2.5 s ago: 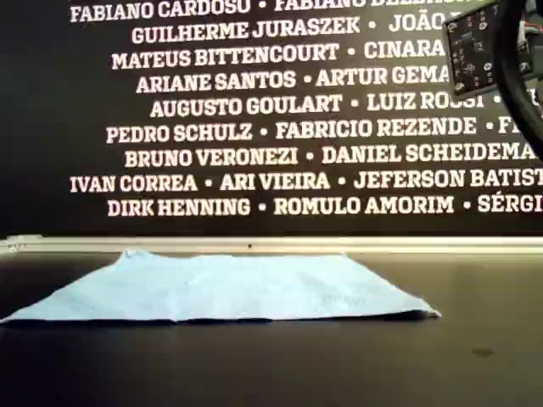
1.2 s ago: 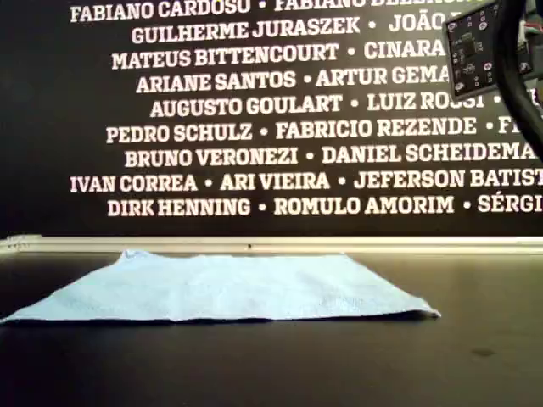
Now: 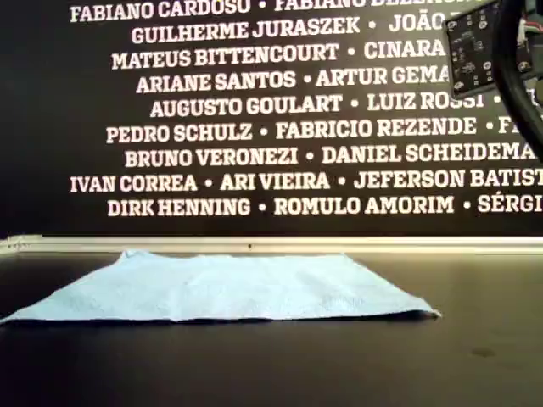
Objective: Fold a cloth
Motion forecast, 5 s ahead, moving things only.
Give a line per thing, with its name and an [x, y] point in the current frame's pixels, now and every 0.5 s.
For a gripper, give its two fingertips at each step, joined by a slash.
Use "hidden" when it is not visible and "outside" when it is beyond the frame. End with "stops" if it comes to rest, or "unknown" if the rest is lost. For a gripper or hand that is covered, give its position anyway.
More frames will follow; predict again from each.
left gripper: outside outside outside outside outside [12, 317]/[28, 296] [14, 316]/[34, 292] [16, 315]/[42, 285] [13, 315]/[44, 280] [6, 327]/[39, 282] [6, 331]/[44, 286]
right gripper: outside outside [512, 118]/[505, 110] [479, 163]/[473, 150] [450, 306]/[442, 284] [431, 319]/[424, 300] [424, 315]/[417, 294] [423, 311]/[415, 286] [423, 308]/[414, 282] [420, 314]/[412, 288] [426, 321]/[418, 296]

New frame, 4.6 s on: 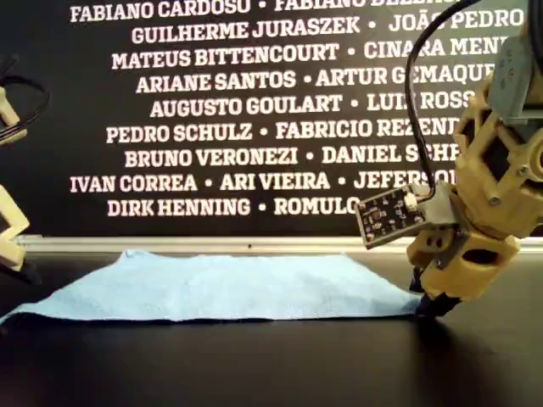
light blue cloth: [229, 287] [229, 287] [229, 287] [229, 287] [229, 287] [229, 287] [229, 287] [229, 287] [232, 288] [241, 291] [240, 295]
left gripper: [4, 330]/[38, 283] [7, 331]/[46, 287] [9, 330]/[48, 286] [21, 328]/[58, 284] [32, 325]/[63, 289] [40, 322]/[61, 299] [47, 319]/[60, 308] [55, 319]/[61, 312] [54, 319]/[59, 313] [40, 323]/[46, 316] [16, 322]/[22, 315]
right gripper: [419, 315]/[411, 290] [428, 322]/[419, 298] [413, 318]/[405, 294] [396, 313]/[386, 289] [392, 312]/[381, 289] [393, 312]/[382, 290] [393, 312]/[383, 291] [394, 312]/[389, 304] [397, 312]/[392, 304] [410, 317]/[405, 306] [413, 322]/[406, 310]

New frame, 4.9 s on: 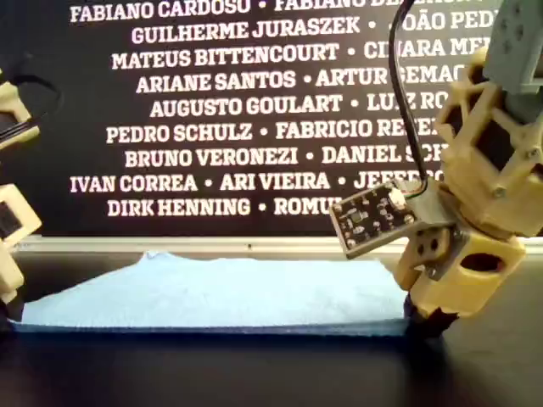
light blue cloth: [239, 296] [243, 293] [236, 268] [232, 259] [239, 254] [253, 250] [252, 269] stops
left gripper: [12, 329]/[19, 321] [31, 296]/[36, 289] [87, 251]/[93, 245] [113, 233]/[120, 229] [128, 223]/[136, 218] [137, 223]/[146, 216] [138, 226]/[153, 212] [118, 186]/[133, 170] [88, 125]/[104, 109] outside outside
right gripper: [415, 332]/[408, 319] [405, 284]/[399, 276] [379, 222]/[374, 218] [360, 220]/[355, 216] [365, 212]/[360, 208] [378, 203]/[372, 199] [393, 220]/[384, 209] [402, 166]/[392, 153] [416, 83]/[407, 70] outside outside

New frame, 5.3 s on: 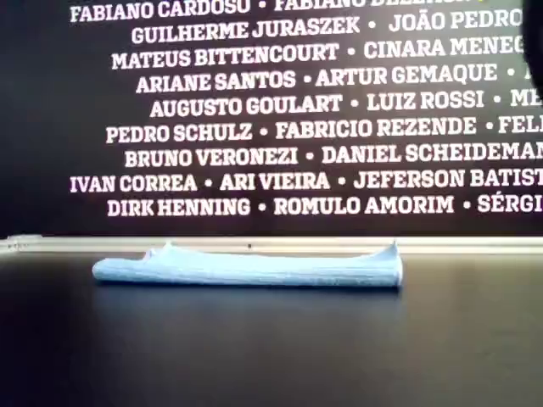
left gripper: outside outside outside outside outside outside outside outside [59, 297]/[77, 246] [91, 291]/[107, 242] [101, 288]/[117, 241]
right gripper: outside outside outside outside outside [475, 120]/[470, 111] [468, 176]/[467, 162] [427, 287]/[422, 257] [387, 294]/[373, 256] [379, 290]/[367, 257] [375, 285]/[365, 254]

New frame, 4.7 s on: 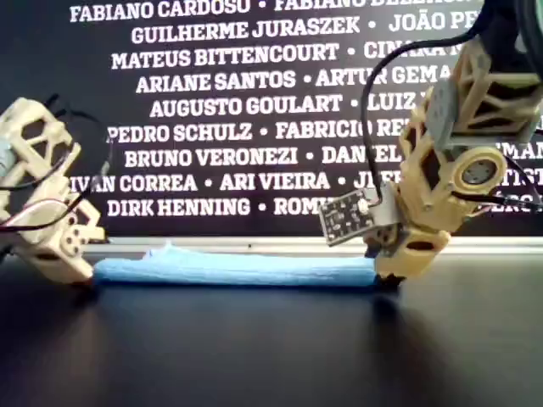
left gripper: [95, 289]/[110, 242] [105, 287]/[122, 241] [115, 285]/[131, 238] [123, 283]/[137, 239] [124, 282]/[141, 252] [127, 282]/[137, 266] [128, 282]/[134, 272] [128, 282]/[134, 272] [128, 282]/[134, 273] [128, 282]/[134, 273] [103, 288]/[109, 280]
right gripper: [377, 287]/[365, 257] [374, 284]/[365, 253] [372, 278]/[364, 248] [372, 288]/[363, 254] [372, 291]/[364, 258] [373, 291]/[367, 273] [376, 292]/[368, 269] [380, 292]/[369, 265] [382, 290]/[374, 270] [384, 288]/[379, 276] [385, 294]/[380, 284]

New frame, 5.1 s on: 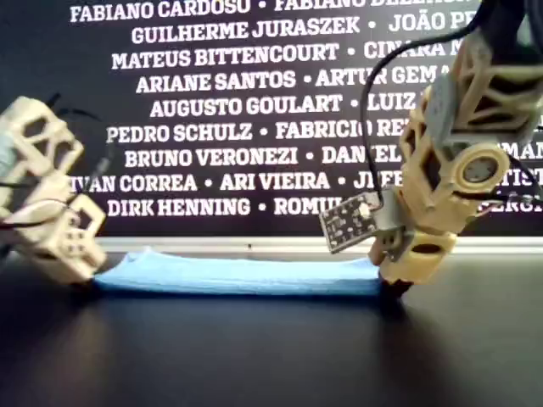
light blue cloth: [242, 276] [227, 282] [212, 293] [210, 294] [211, 297] stops
left gripper: [95, 290]/[101, 282] [70, 290]/[75, 283] [28, 308]/[34, 299] [16, 307]/[22, 298] outside outside outside outside outside outside outside
right gripper: [385, 297]/[380, 287] [398, 276]/[394, 268] [384, 287]/[378, 276] [388, 290]/[383, 279] [398, 304]/[388, 284] [430, 276]/[416, 248] [471, 204]/[458, 173] [481, 211]/[469, 181] [470, 293]/[454, 273] [439, 321]/[420, 277] [417, 335]/[392, 294]

